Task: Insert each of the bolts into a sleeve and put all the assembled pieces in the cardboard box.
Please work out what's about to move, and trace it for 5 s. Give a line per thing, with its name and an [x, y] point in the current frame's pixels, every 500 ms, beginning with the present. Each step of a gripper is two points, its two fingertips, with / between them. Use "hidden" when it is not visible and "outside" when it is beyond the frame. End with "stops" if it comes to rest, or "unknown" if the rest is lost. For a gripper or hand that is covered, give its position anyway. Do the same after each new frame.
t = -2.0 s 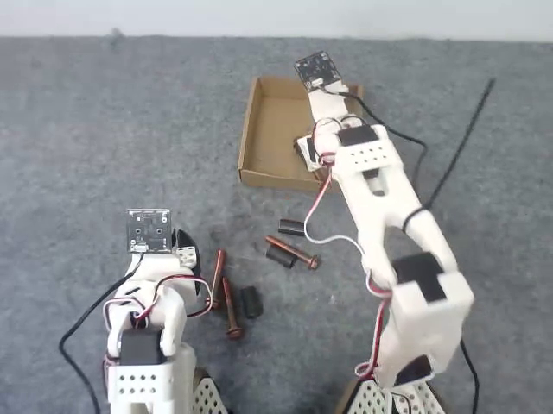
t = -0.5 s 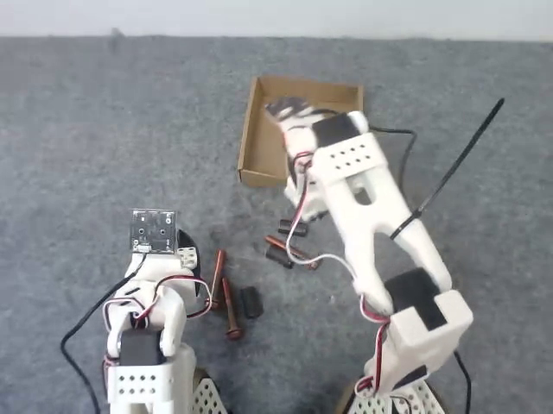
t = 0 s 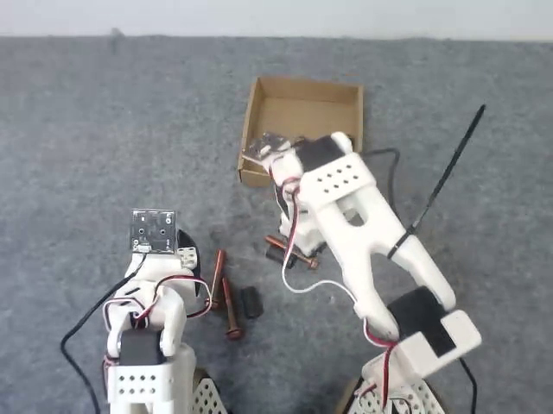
left gripper: [175, 229]/[181, 229] [175, 229]/[181, 229] [175, 229]/[181, 229] [175, 229]/[181, 229] [175, 229]/[181, 229] [176, 229]/[182, 230] [176, 224]/[182, 225] [175, 215]/[182, 215] [175, 206]/[182, 206] [217, 211]/[227, 215] [267, 234]/[273, 254]
right gripper: [311, 254]/[326, 239] [303, 246]/[316, 227] [297, 241]/[307, 219] [294, 240]/[300, 219] [294, 238]/[298, 221] [298, 233]/[305, 219] [326, 225]/[334, 217] [366, 217]/[376, 216] [406, 209]/[418, 216] [424, 204]/[437, 213] [429, 202]/[442, 211]

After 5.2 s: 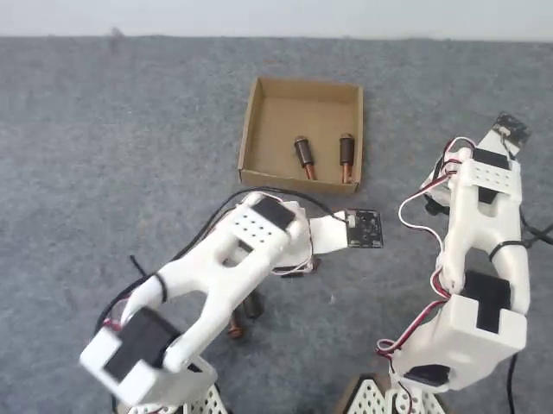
black sleeve: [436, 208] [436, 208] [436, 208] [436, 208] [436, 208] [431, 211] [425, 194] hidden hidden hidden [348, 93]
copper bolt: [293, 253] hidden hidden hidden hidden hidden hidden [143, 216] [141, 217] hidden hidden
left gripper: [282, 245]/[283, 274] [289, 243]/[288, 268] [295, 252]/[295, 262] [300, 239]/[304, 248] [292, 201]/[300, 206] [226, 174]/[235, 176] [158, 190]/[167, 188] [134, 209]/[143, 206] stops
right gripper: [430, 202]/[443, 211] [430, 202]/[443, 211] [430, 202]/[443, 211] [430, 202]/[443, 211] [430, 202]/[443, 211] [425, 205]/[438, 215] [424, 169]/[438, 176] [405, 134]/[420, 136] [353, 106]/[368, 104] [335, 78]/[350, 76] [338, 95]/[355, 92]

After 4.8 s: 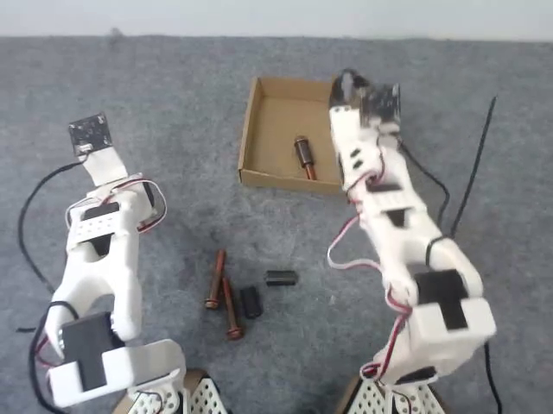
black sleeve: [348, 77] [347, 118] [331, 160] [332, 182] [303, 196] [298, 199] [298, 199] [300, 198] hidden hidden hidden
copper bolt: hidden hidden hidden hidden hidden [171, 148] [210, 144] [270, 141] [311, 149] [308, 159] [307, 158]
left gripper: [132, 212]/[142, 209] [132, 212]/[142, 209] [132, 212]/[142, 209] [132, 212]/[142, 209] [132, 212]/[142, 209] [154, 165]/[165, 163] [203, 141]/[215, 141] [264, 138]/[276, 140] [304, 146]/[317, 152] [301, 156]/[314, 162] [300, 156]/[313, 161]
right gripper: [339, 78]/[355, 75] [338, 120]/[355, 116] [321, 161]/[339, 157] [322, 184]/[340, 179] [294, 198]/[312, 192] stops

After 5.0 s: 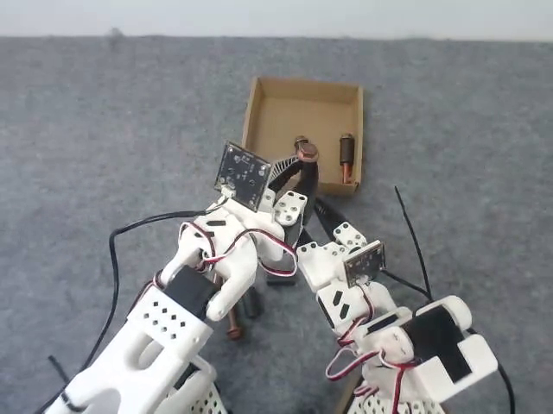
copper bolt: [307, 158] [307, 156] [304, 154] [304, 154] [306, 157] [306, 165] [305, 185] [304, 196] [305, 198] [305, 201] [304, 203]
left gripper: [300, 156]/[313, 161] [301, 155]/[314, 160] [297, 154]/[310, 158] [297, 154]/[310, 158] [298, 156]/[311, 161] [299, 164]/[312, 169] [297, 183]/[310, 189] [297, 193]/[309, 201] [297, 193]/[309, 202] [296, 189]/[315, 204] [273, 180]/[300, 196]

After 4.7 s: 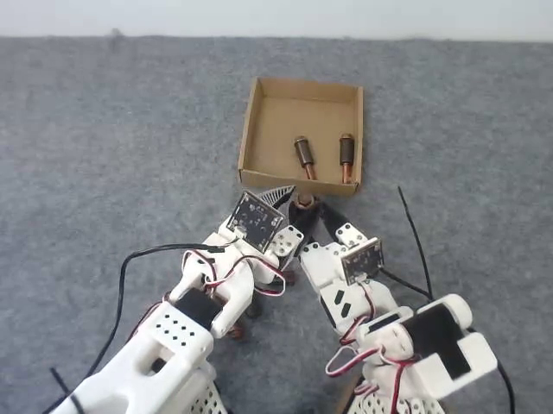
black sleeve: hidden hidden hidden hidden hidden hidden hidden [331, 189] [334, 178] hidden hidden
copper bolt: [304, 203] [304, 203] [304, 203] [304, 204] [306, 203] [311, 201] [316, 199] [331, 187] [334, 177] hidden [328, 168]
left gripper: [295, 186]/[319, 205] [259, 176]/[287, 189] [224, 166]/[255, 173] [168, 179]/[199, 178] [152, 209]/[180, 203] [147, 221]/[158, 220] [146, 223]/[153, 223] stops
right gripper: [294, 204]/[314, 199] [294, 204]/[314, 199] [294, 204]/[314, 199] [294, 204]/[314, 199] [295, 204]/[315, 199] [301, 201]/[321, 196] [306, 199]/[325, 193] [322, 189]/[341, 183] [325, 176]/[343, 171] [331, 161]/[347, 156] [321, 159]/[337, 154]

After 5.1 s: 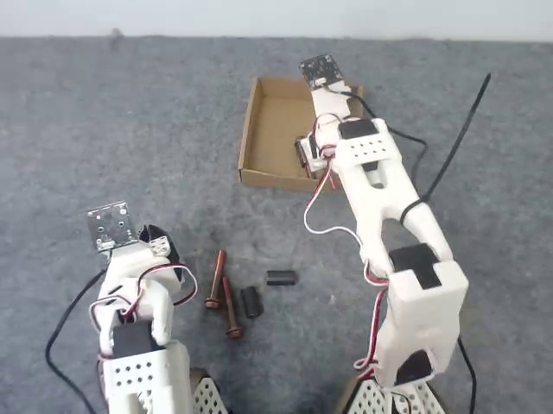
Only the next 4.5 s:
black sleeve: hidden [330, 152] [322, 149] [319, 149] hidden [319, 149] stops
copper bolt: [328, 168] [333, 160] [324, 158] [320, 157] hidden [320, 157] stops
right gripper: [318, 159]/[334, 154] [322, 154]/[338, 149] [319, 151]/[341, 146] [335, 163]/[357, 159] [334, 202]/[353, 193] [317, 275]/[332, 260] [305, 292]/[315, 273] [294, 292]/[301, 270] [284, 292]/[286, 267] [281, 289]/[283, 267]

